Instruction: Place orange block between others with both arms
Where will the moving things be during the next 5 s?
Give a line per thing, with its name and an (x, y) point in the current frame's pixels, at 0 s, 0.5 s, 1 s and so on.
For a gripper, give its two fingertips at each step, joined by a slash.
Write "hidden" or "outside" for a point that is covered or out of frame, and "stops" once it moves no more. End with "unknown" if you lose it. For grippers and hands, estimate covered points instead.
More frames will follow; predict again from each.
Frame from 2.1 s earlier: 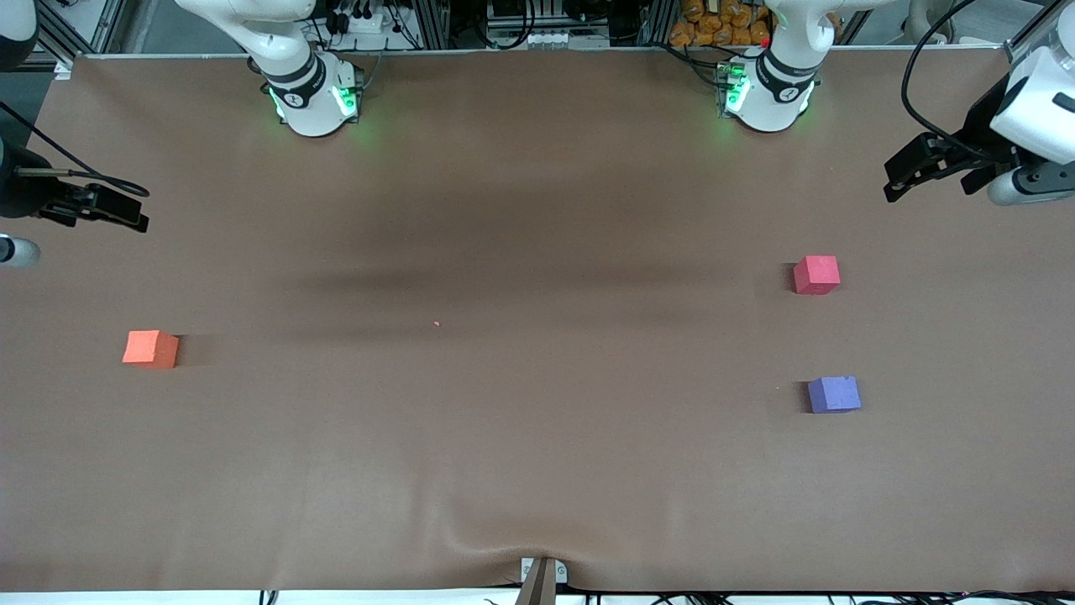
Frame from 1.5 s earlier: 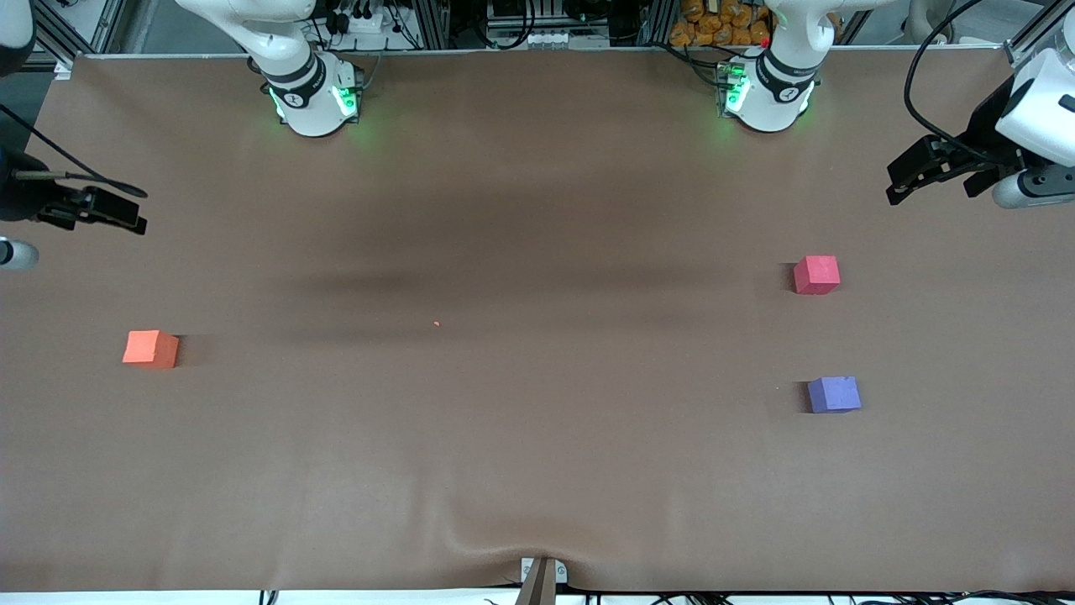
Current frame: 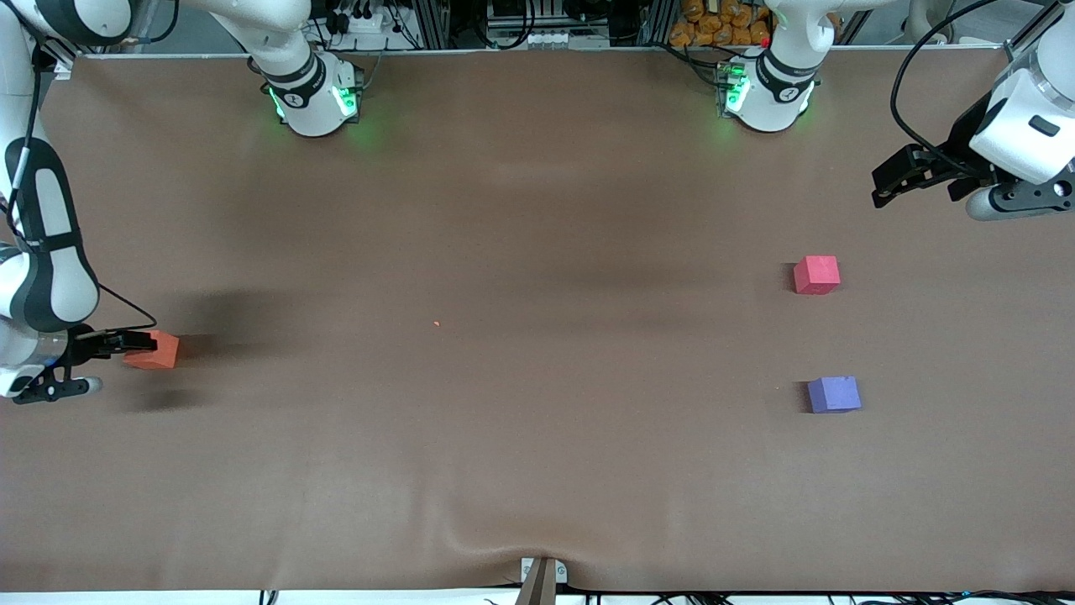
orange block: (151, 350) (152, 350) (155, 354) (170, 374) (279, 386) (383, 358) (465, 346) (523, 339) (541, 333) stops
robot's left gripper: (878, 202)/(947, 195) (881, 201)/(950, 194) (878, 198)/(947, 191) (879, 198)/(948, 190) (888, 198)/(956, 189) (872, 202)/(940, 194) (838, 215)/(903, 212) (780, 257)/(842, 260) (707, 281)/(766, 285) (647, 307)/(700, 307) (565, 318)/(613, 314)
robot's right gripper: (108, 352)/(151, 344) (119, 351)/(161, 344) (139, 348)/(164, 344) (160, 378)/(183, 368) (268, 387)/(291, 376) (373, 357)/(398, 352) (450, 337)/(475, 337) (513, 329)/(537, 331) (529, 326)/(553, 326) (517, 332)/(562, 334) (453, 355)/(502, 362)

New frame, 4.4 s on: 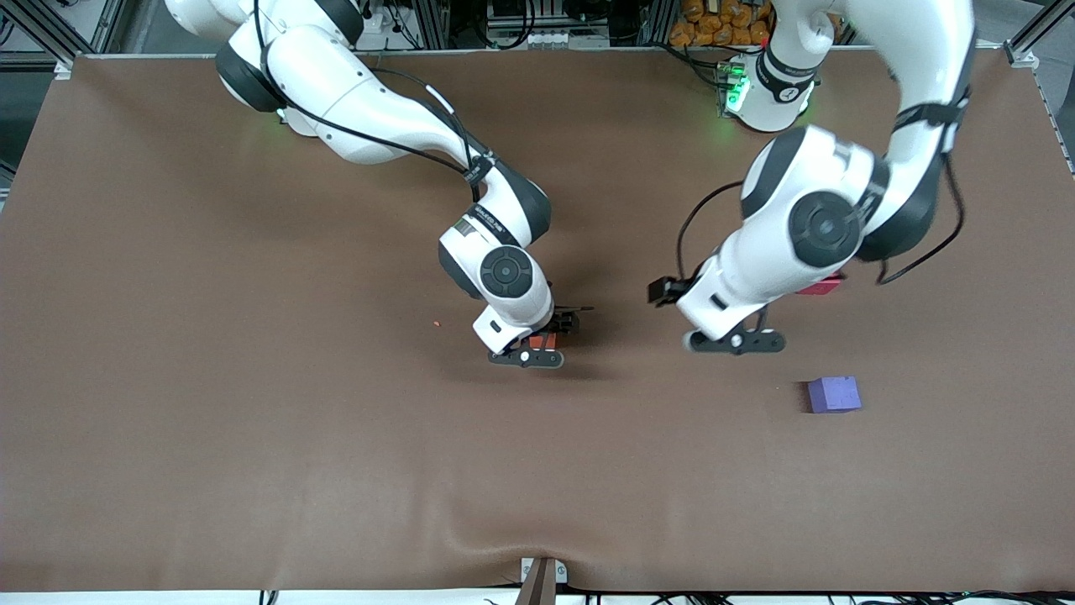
orange block: (541, 333) (541, 330) (541, 328) (542, 328) (543, 328) (544, 328) hidden hidden (727, 349) (763, 341) (805, 336)
robot's left gripper: (659, 301)/(712, 302) (570, 320)/(619, 316) (540, 312)/(588, 312) (523, 321)/(569, 325) (521, 325)/(566, 330) (521, 321)/(556, 326) (535, 339)/(561, 343) (618, 364)/(647, 364) (711, 350)/(739, 346) (748, 339)/(773, 334) (791, 334)/(816, 331)
robot's right gripper: (518, 330)/(562, 332) (467, 353)/(516, 360) (355, 372)/(407, 375) (250, 349)/(306, 352) (176, 307)/(238, 300) (130, 259)/(198, 253) (97, 228)/(161, 227) (98, 217)/(162, 222) (85, 213)/(150, 218) (69, 217)/(136, 221) (66, 217)/(132, 220)

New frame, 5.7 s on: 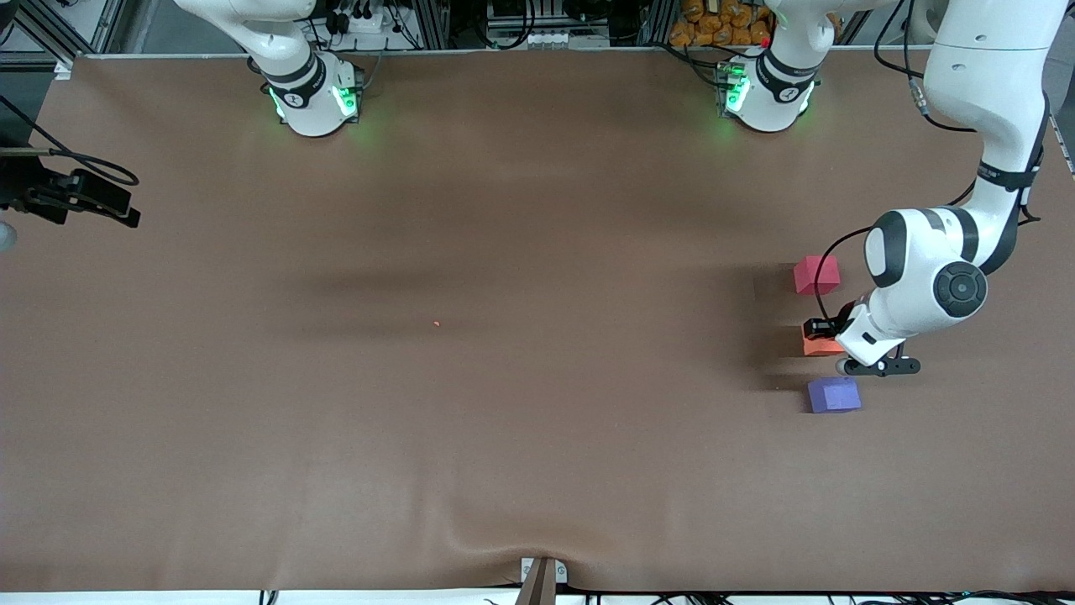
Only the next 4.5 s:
robot's left gripper: (810, 335)/(835, 335) (804, 335)/(828, 335) (809, 335)/(833, 334) (810, 334)/(834, 333) (801, 339)/(843, 338) (830, 319)/(883, 318) (886, 278)/(950, 275) (903, 234)/(974, 232) (907, 228)/(979, 223) (924, 202)/(995, 196)
robot's right gripper: (68, 218)/(135, 221) (85, 232)/(150, 234) stops

